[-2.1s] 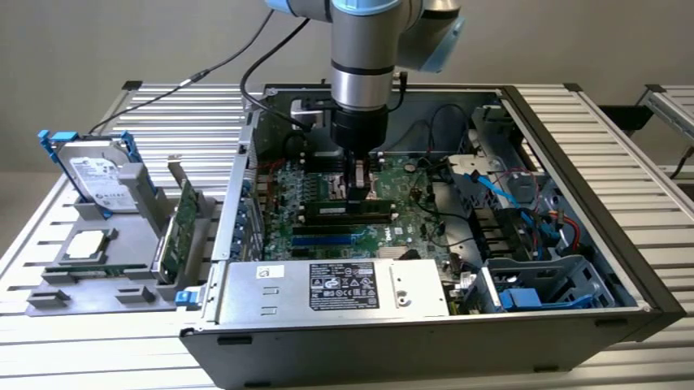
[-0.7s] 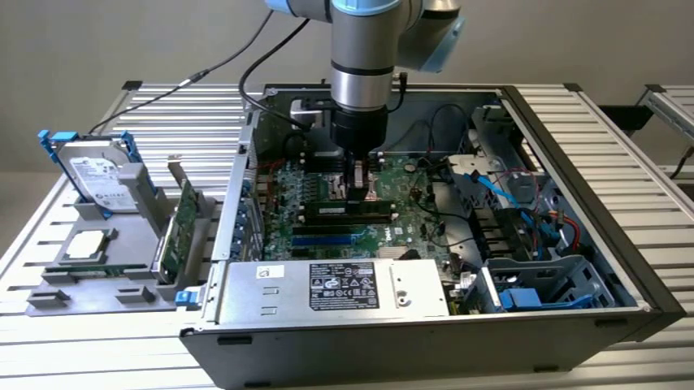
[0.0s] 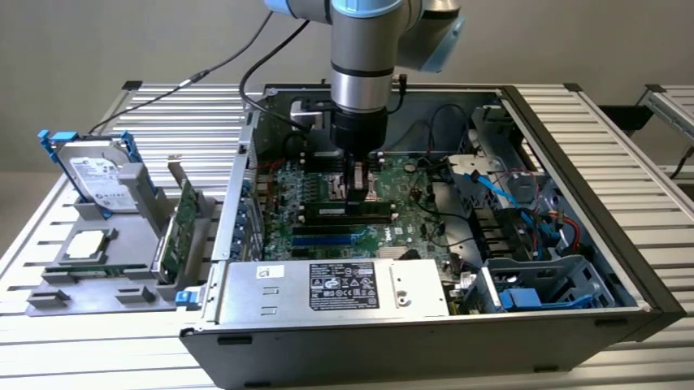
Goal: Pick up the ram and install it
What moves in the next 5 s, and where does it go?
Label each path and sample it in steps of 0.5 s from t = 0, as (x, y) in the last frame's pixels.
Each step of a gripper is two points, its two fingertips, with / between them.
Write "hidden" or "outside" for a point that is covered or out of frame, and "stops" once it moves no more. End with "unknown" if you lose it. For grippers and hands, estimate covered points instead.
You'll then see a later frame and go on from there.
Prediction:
gripper: (352, 211)/(352, 213) (352, 212)/(352, 214) (352, 212)/(352, 214) (352, 212)/(352, 214) (352, 212)/(352, 214) (352, 213)/(352, 215) (352, 213)/(352, 215) (352, 213)/(352, 217) (351, 208)/(353, 221) (351, 199)/(353, 218) (352, 191)/(354, 210)

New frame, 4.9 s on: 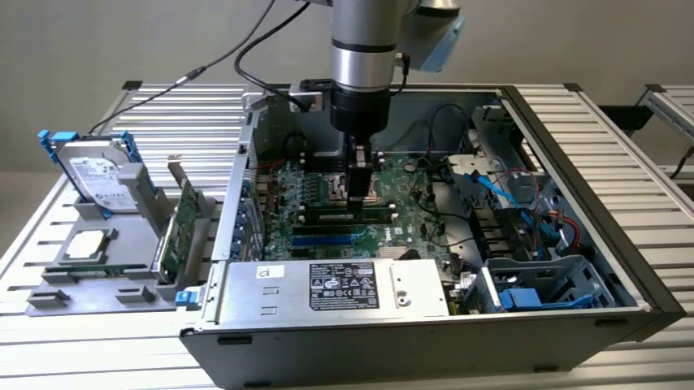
gripper: (352, 193)/(354, 211) (352, 188)/(354, 206) (352, 194)/(353, 202) (353, 197)/(353, 198) (353, 198)/(353, 198) (353, 198)/(353, 198) (352, 199)/(352, 200) (352, 203)/(352, 204) (350, 207)/(350, 207) stops

